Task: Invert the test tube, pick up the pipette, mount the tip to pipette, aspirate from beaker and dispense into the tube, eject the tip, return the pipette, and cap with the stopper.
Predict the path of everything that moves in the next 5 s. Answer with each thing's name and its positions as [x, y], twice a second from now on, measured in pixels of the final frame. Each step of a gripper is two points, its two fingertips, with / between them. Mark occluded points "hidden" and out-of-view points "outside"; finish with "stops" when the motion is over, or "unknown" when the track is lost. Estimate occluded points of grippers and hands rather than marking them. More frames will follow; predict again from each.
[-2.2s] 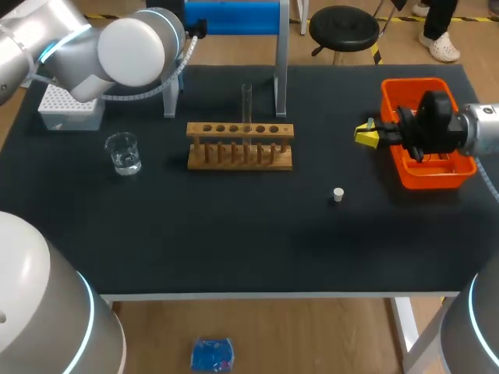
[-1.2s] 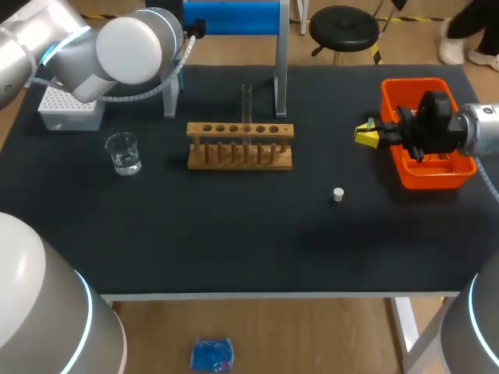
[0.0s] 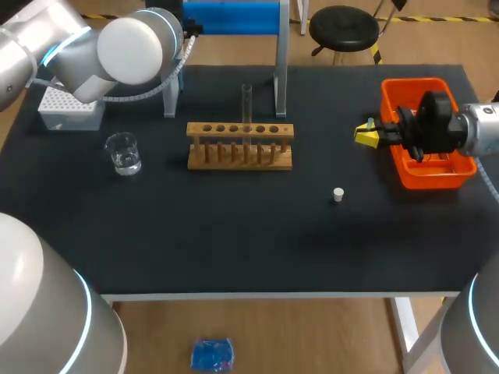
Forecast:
white and blue pipette: [176, 41] [178, 41] [178, 41] [178, 41] [179, 41] [178, 32] [177, 19] [179, 14] [188, 25] [192, 31] [208, 19]
robot's left gripper: [170, 21]/[188, 21] [171, 21]/[187, 21] [172, 21]/[185, 21] [172, 22]/[185, 22] [173, 22]/[183, 22] [172, 12]/[182, 12] outside outside [191, 3]/[201, 7] [192, 11]/[200, 16] outside

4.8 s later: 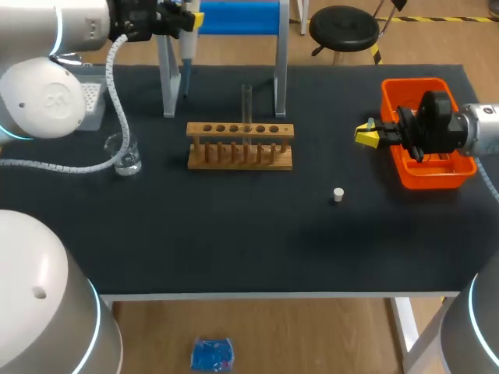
white and blue pipette: [189, 30] [233, 12] [260, 24] [270, 41] [272, 45] stops
translucent blue pipette tip: [369, 130] [369, 130] [369, 130] [369, 130] [369, 130] [369, 130] [349, 130] [330, 129] [310, 129] [294, 127] [278, 126]
robot's left gripper: [194, 9]/[202, 15] outside [275, 3]/[277, 12] [285, 23]/[286, 32] stops
robot's right gripper: [353, 136]/[353, 134] [353, 136]/[353, 134] [353, 136]/[353, 134] [353, 136]/[353, 134] [353, 136]/[353, 134] [353, 136]/[353, 134] [353, 136]/[353, 134] [333, 133]/[332, 131] [296, 133]/[295, 131] [272, 133]/[271, 130] [257, 127]/[256, 125]

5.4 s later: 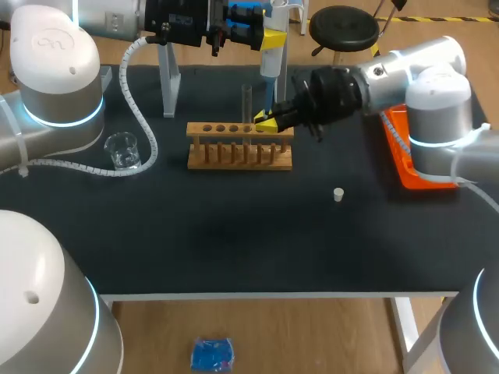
white and blue pipette: [272, 47] [272, 47] [272, 47] [274, 45] [274, 44] [274, 43] [274, 41] [275, 37] [273, 47] stops
robot's right gripper: [253, 127]/[252, 124] [255, 128]/[254, 126] [255, 130]/[254, 127] [257, 130]/[256, 128] [256, 128]/[255, 126] [253, 127]/[252, 125] [255, 125]/[254, 122] [256, 120]/[255, 117] [262, 124]/[254, 104] [293, 145]/[279, 112] [303, 155]/[290, 123]

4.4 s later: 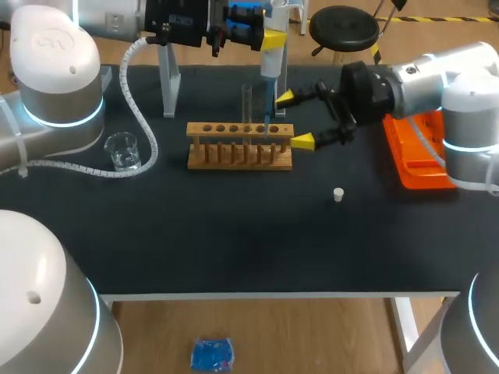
white and blue pipette: [273, 47] [273, 47] [260, 47] [204, 52] [133, 58] [106, 64] stops
translucent blue pipette tip: [267, 124] [267, 124] [253, 124] [206, 125] [145, 127] [122, 132] stops
robot's left gripper: [285, 26]/[286, 35] [285, 26]/[286, 35] [284, 25]/[285, 34] [216, 31]/[216, 41] [136, 43]/[134, 53] [108, 52]/[106, 60] stops
robot's right gripper: [287, 142]/[272, 108] [303, 155]/[290, 123] [302, 155]/[290, 123] [302, 155]/[290, 123] [302, 155]/[290, 123] [302, 155]/[290, 123] [302, 155]/[290, 123] [302, 155]/[290, 123] [302, 155]/[290, 123] [264, 164]/[258, 131] [212, 177]/[218, 145]

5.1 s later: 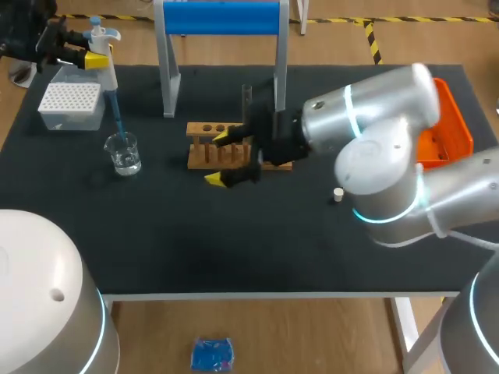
white and blue pipette: [105, 65] [105, 65] [105, 65] [105, 65] [105, 65] [105, 66] [102, 74] [102, 77] [102, 79] [102, 83] [104, 86]
translucent blue pipette tip: [122, 132] [122, 132] [122, 132] [122, 132] [122, 132] [122, 133] [122, 139] [122, 141] [122, 144] [122, 146] [123, 148]
robot's left gripper: [112, 51]/[109, 59] [112, 51]/[109, 59] [112, 51]/[109, 59] [112, 51]/[109, 59] [112, 51]/[109, 59] [111, 51]/[109, 59] [108, 59]/[105, 67] [107, 60]/[104, 67] [108, 64]/[106, 72] [108, 68]/[106, 75] [109, 71]/[106, 78]
robot's right gripper: [205, 179]/[211, 146] [181, 182]/[190, 150] [164, 185]/[175, 154] stops

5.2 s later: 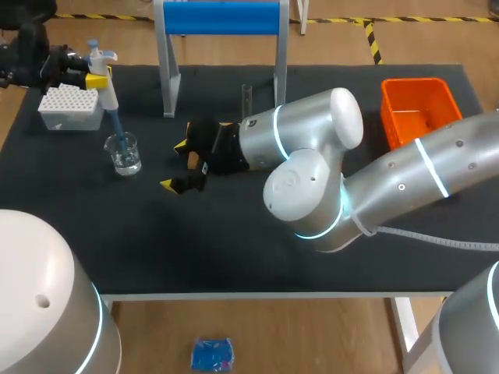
robot's right gripper: [161, 185]/[173, 154] [161, 185]/[173, 154] [161, 185]/[173, 154] [161, 185]/[173, 154] [162, 177]/[176, 145] [162, 142]/[178, 106] [156, 95]/[169, 58] [138, 68]/[140, 56] [116, 52]/[116, 52] [97, 42]/[97, 42] [89, 41]/[89, 41]

